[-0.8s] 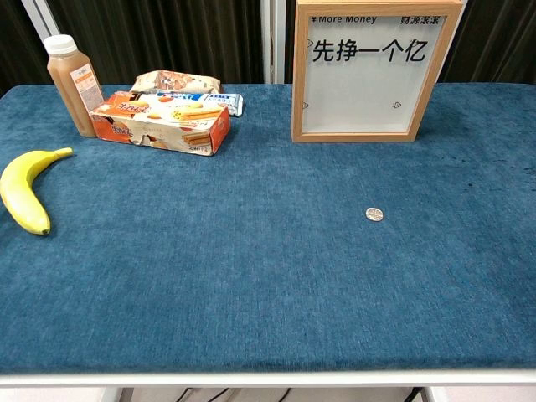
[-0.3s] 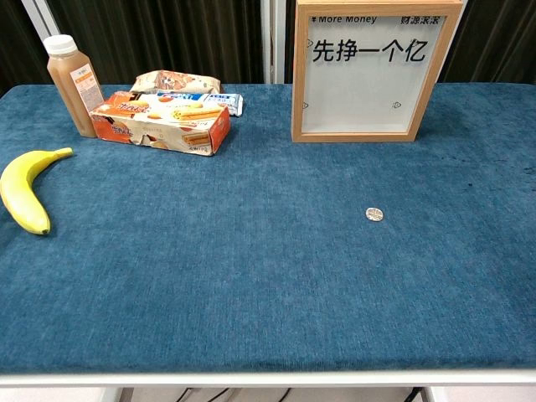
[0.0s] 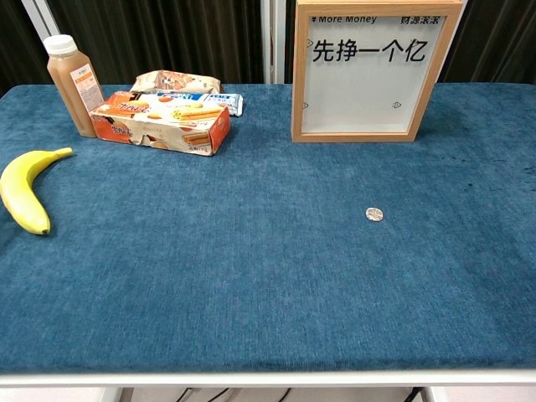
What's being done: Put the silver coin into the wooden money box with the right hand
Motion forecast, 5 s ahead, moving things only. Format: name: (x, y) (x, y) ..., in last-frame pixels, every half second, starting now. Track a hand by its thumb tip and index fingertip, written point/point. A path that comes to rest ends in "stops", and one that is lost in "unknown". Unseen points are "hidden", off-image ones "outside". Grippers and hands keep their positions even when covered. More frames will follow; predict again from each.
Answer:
silver coin: (374, 214) (374, 214) (374, 214) (374, 214) (374, 212) (377, 213) (384, 217) (385, 218) (382, 218) (380, 218) (380, 209)
right robot hand: outside (464, 226)/(412, 151) (415, 233)/(381, 190) (398, 229)/(373, 200) (389, 226)/(369, 208) (387, 224)/(372, 213) (385, 222)/(378, 215) (383, 220)/(379, 214) (381, 220)/(377, 214) (380, 220)/(377, 214) (381, 212)/(379, 206)

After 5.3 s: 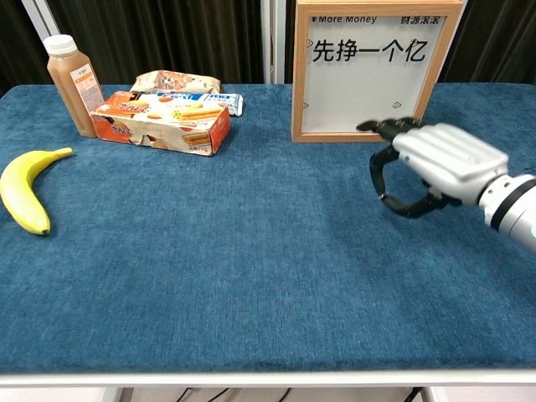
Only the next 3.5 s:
silver coin: (383, 197) hidden hidden hidden hidden hidden hidden (358, 120)
right robot hand: (384, 199)/(381, 193) outside outside outside outside (387, 1)/(382, 0) (386, 2)/(380, 0) outside

